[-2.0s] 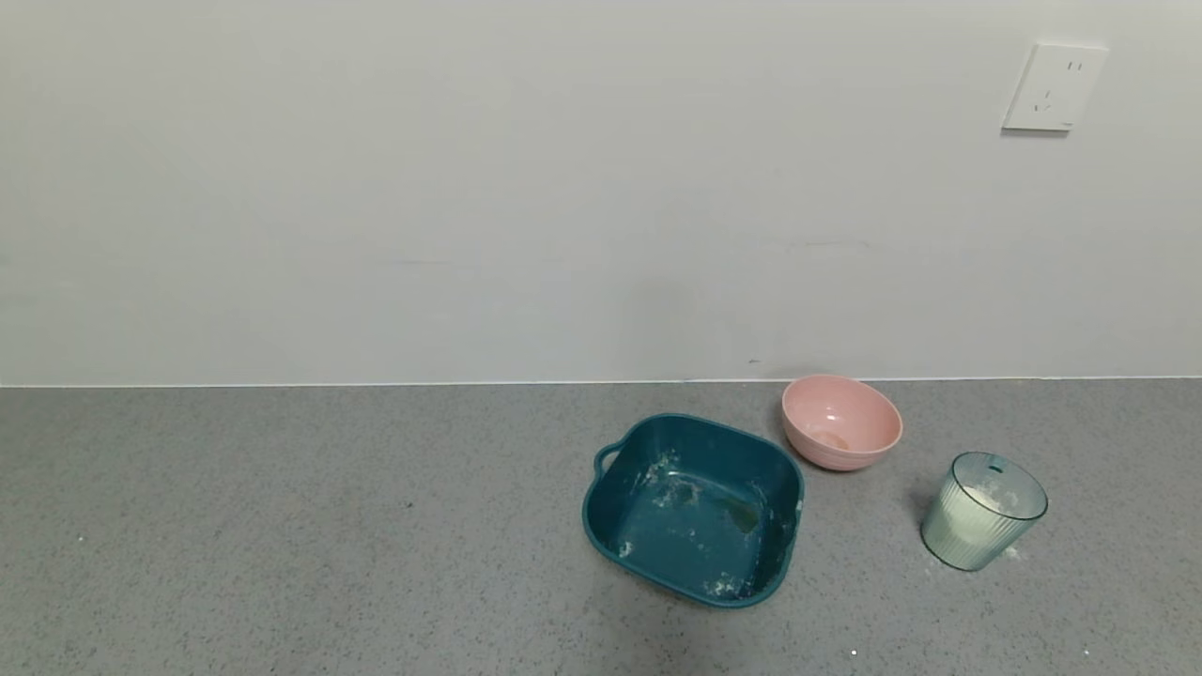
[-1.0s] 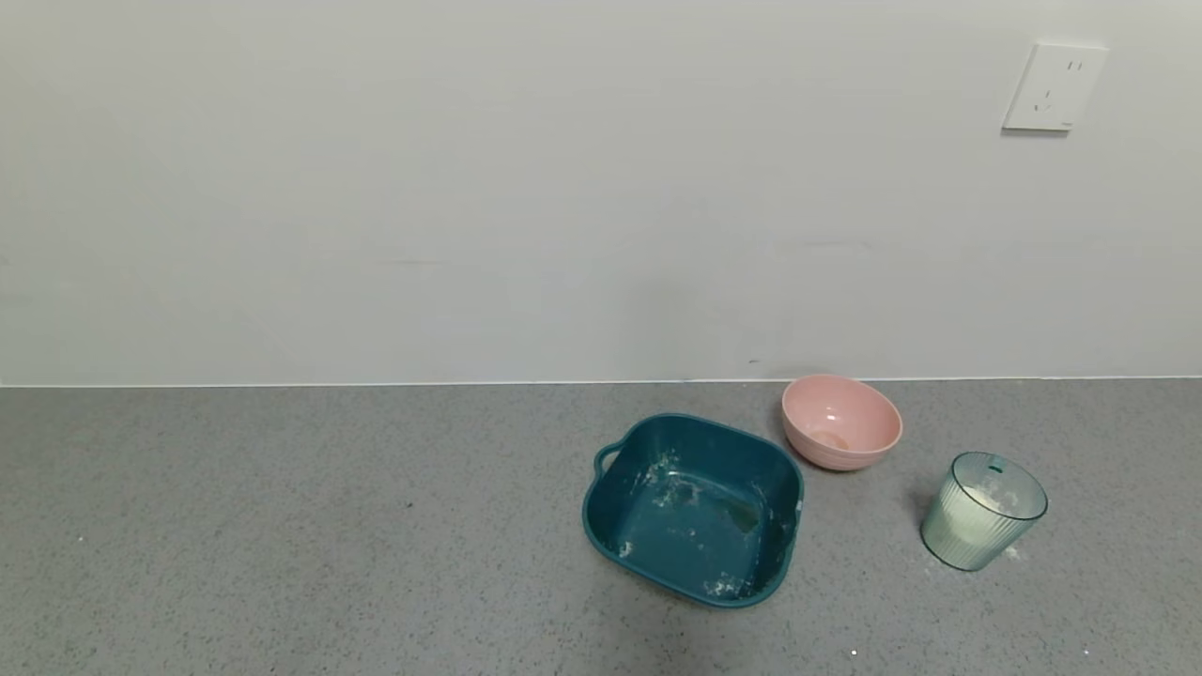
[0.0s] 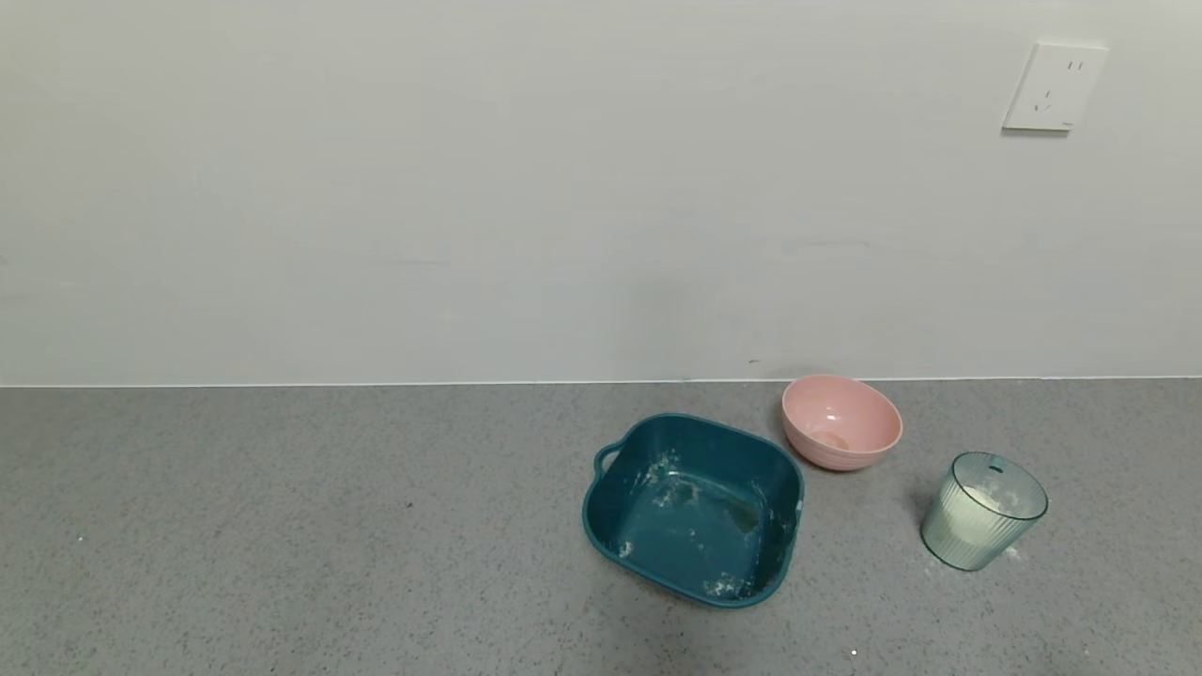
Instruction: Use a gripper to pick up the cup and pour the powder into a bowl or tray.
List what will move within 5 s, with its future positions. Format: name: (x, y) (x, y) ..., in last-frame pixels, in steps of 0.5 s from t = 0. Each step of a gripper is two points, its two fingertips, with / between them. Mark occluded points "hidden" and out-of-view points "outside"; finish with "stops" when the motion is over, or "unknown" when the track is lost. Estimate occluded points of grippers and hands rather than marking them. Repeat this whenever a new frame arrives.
robot's right gripper: outside outside outside (1035, 627)/(1139, 621) (993, 592)/(1089, 588) (957, 553)/(1044, 551) (948, 560)/(1033, 557) (945, 526)/(1029, 523) (940, 506)/(1024, 502) (931, 508)/(1012, 505) (928, 503)/(1007, 501)

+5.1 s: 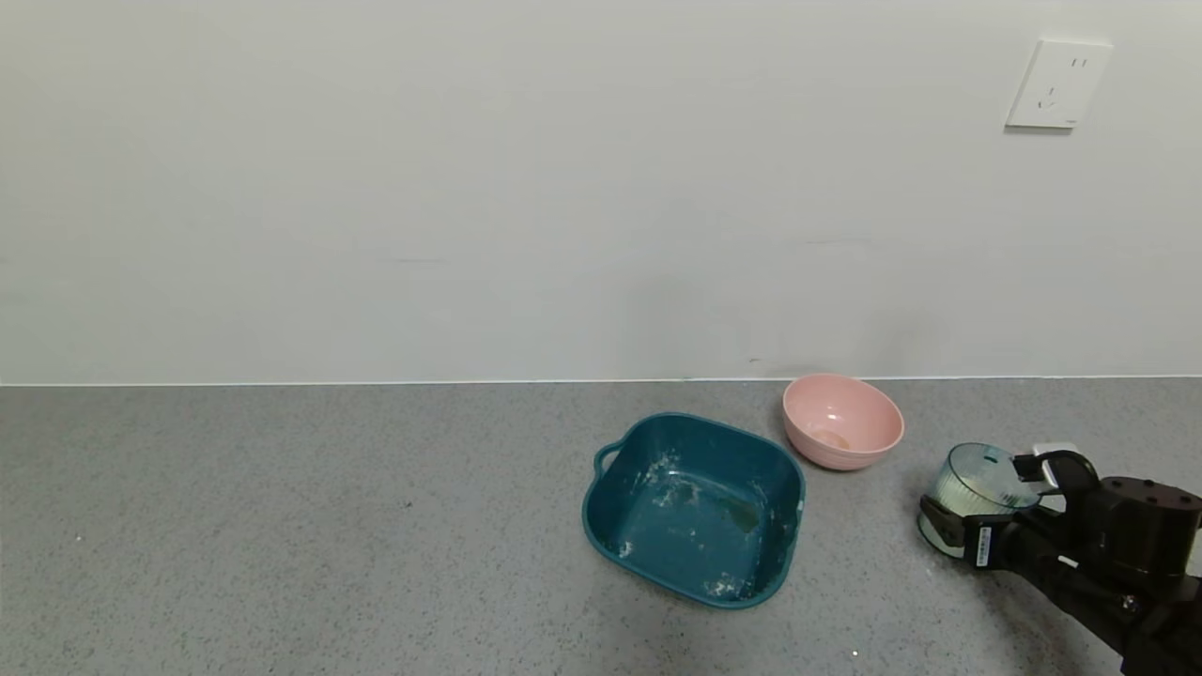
clear ribbed cup with powder: (977, 501) (986, 498) (990, 491) (996, 473) (1005, 445) (1014, 417) (1014, 383) (1002, 361) (982, 353) (962, 353) (954, 351)
robot's right gripper: (929, 503)/(1008, 500) (941, 503)/(1003, 501) (942, 497)/(1005, 495) (947, 483)/(1011, 478) (951, 475)/(1016, 469) (965, 430)/(1033, 422) (968, 394)/(1036, 379) (963, 379)/(1028, 355) (945, 370)/(1005, 338) (943, 380)/(997, 342) (950, 387)/(993, 338)

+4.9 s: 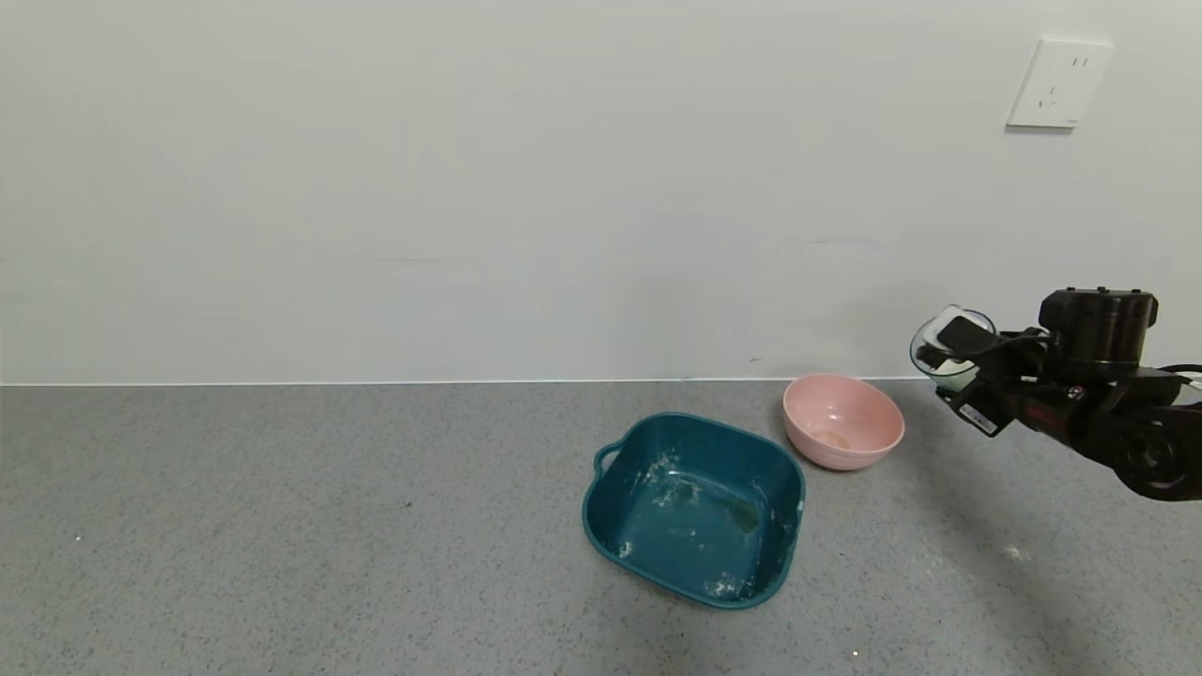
clear ribbed cup with powder: (958, 351) (942, 349) (939, 356) (936, 363) (933, 370) (922, 371) (909, 368) (907, 368) (910, 383) (923, 375) (947, 365)
robot's right gripper: (948, 386)/(995, 341) (943, 388)/(978, 335) (956, 378)/(979, 320) (966, 380)/(980, 322) (953, 387)/(956, 331) (945, 393)/(939, 338) (932, 381)/(923, 327) (925, 375)/(917, 322) (925, 407)/(934, 352) (944, 404)/(970, 349) (947, 400)/(995, 353)

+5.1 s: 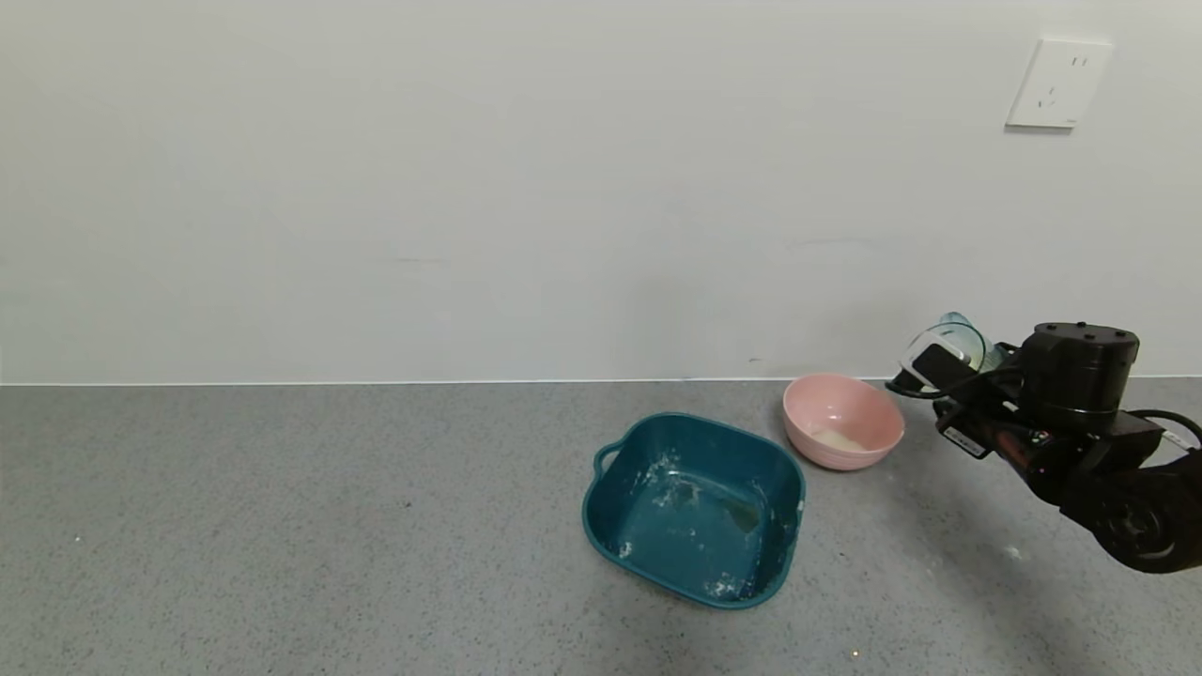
clear ribbed cup with powder: (950, 364) (973, 366) (971, 369) (979, 377) (979, 417) (983, 455) (977, 492) (971, 508) (969, 512) stops
robot's right gripper: (946, 398)/(997, 351) (948, 397)/(1015, 362) (936, 391)/(1011, 371) (935, 376)/(1015, 365) (931, 431)/(1009, 426) (938, 458)/(1016, 455) (932, 501)/(1006, 499) (927, 517)/(1000, 516) (926, 521)/(999, 519) (920, 525)/(1001, 523) (916, 525)/(1005, 523)

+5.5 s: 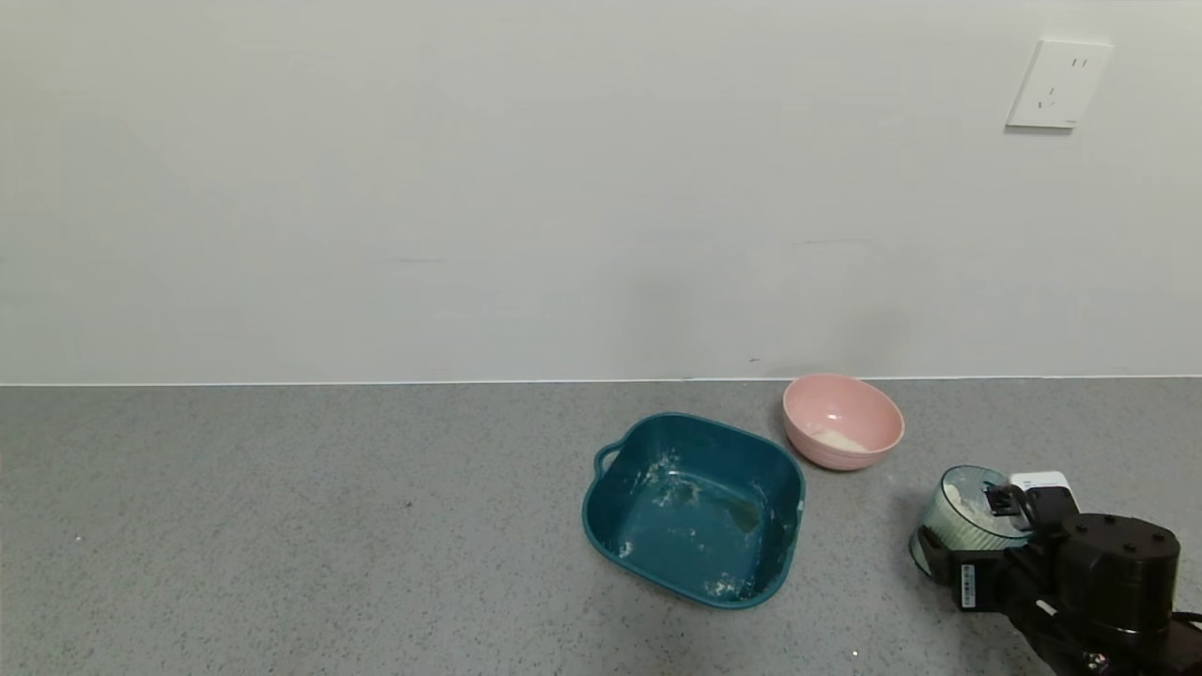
robot's right gripper: (927, 532)/(1023, 529) (953, 529)/(1057, 528) (979, 505)/(1094, 509) (1004, 498)/(1127, 500) (1060, 539)/(1196, 538) (1131, 586)/outside (1186, 608)/outside outside outside outside outside

